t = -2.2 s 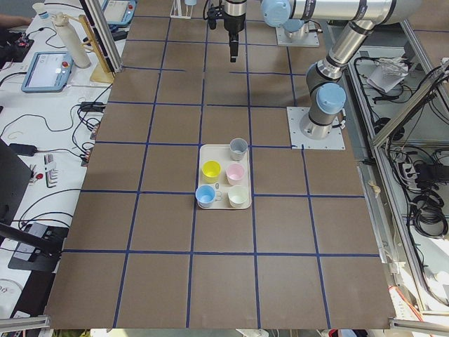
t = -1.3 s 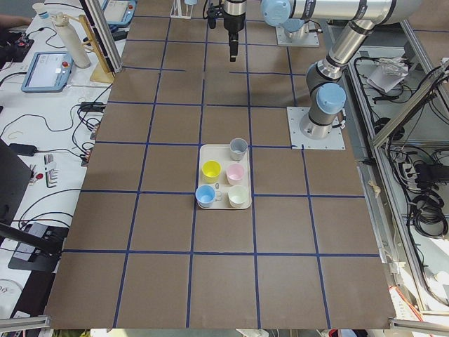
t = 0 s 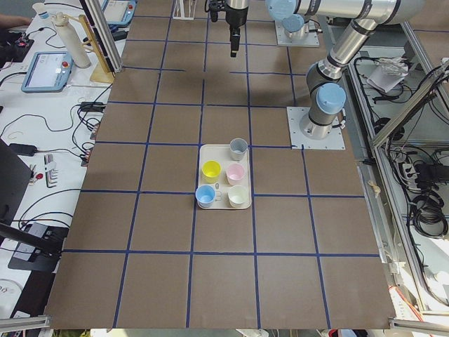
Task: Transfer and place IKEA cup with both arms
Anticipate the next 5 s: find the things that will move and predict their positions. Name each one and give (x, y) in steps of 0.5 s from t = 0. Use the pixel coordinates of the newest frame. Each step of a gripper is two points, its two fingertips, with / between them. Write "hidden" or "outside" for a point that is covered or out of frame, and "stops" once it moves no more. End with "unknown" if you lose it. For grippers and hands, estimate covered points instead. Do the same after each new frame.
robot's left gripper: (233, 57)/(232, 43) (232, 62)/(231, 47) (225, 59)/(224, 41) (220, 41)/(219, 18) (218, 20)/outside (217, 6)/outside outside outside outside outside outside

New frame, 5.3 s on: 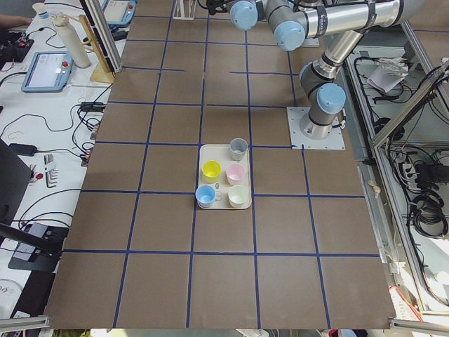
light blue cup: hidden hidden hidden hidden (215, 51) (218, 58) (221, 66) (224, 74) (223, 82) (220, 90) (218, 97)
robot's left gripper: outside outside (217, 11)/(217, 10) (212, 31)/(212, 30) (213, 42)/(213, 41) (217, 54)/(217, 54) (223, 63)/(223, 62) (224, 68)/(224, 68) (224, 71)/(224, 71) (224, 80)/(224, 79) (218, 93)/(218, 92)
robot's right gripper: outside outside outside outside outside outside (211, 3)/outside outside stops

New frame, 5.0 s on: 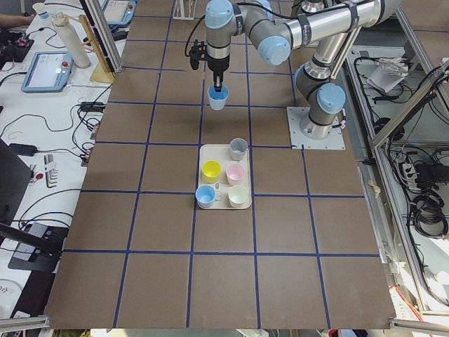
light blue cup: (217, 98) (214, 115) (211, 126) (208, 136) (208, 143) (208, 149) (209, 152) (211, 151) stops
robot's left gripper: (218, 93)/(218, 93) (215, 110)/(215, 110) (211, 122)/(211, 121) (209, 131)/(209, 130) (209, 138)/(209, 137) (210, 142)/(210, 141) (212, 146)/(212, 145) (211, 146)/(211, 137) (208, 137)/(209, 120) (207, 108)/(209, 92) (217, 76)/(220, 62)

